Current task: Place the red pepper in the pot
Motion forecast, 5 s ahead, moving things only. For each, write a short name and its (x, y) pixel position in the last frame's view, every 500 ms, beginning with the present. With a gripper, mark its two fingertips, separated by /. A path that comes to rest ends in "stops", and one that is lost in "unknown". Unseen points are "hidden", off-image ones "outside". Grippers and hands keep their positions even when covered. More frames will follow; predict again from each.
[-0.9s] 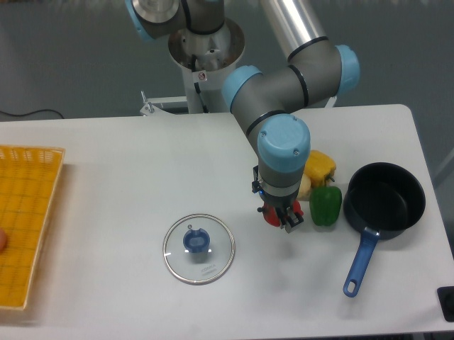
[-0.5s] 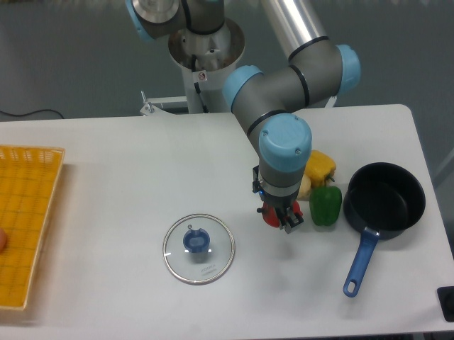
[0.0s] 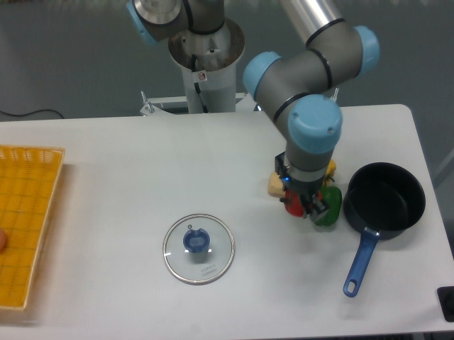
red pepper: (301, 204) (333, 190) (361, 188) (382, 188) (389, 192) (388, 197) (387, 202) (386, 203) stops
gripper: (300, 208)/(291, 196) (333, 196)/(323, 184) (370, 184)/(359, 173) (388, 195)/(376, 184) (393, 198)/(381, 188) (392, 204)/(381, 194) (392, 208)/(380, 197) (391, 209)/(379, 198) (392, 211)/(378, 198) (392, 213)/(373, 195) (394, 215)/(372, 195)

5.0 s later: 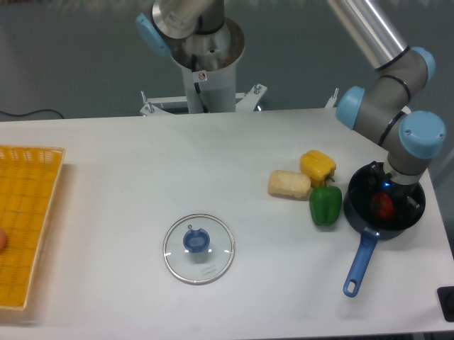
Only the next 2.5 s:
gripper: (394, 215)/(372, 195) (397, 216)/(371, 192) (397, 212)/(370, 189) (397, 202)/(370, 178) (390, 193)/(361, 168) (357, 193)/(328, 166)

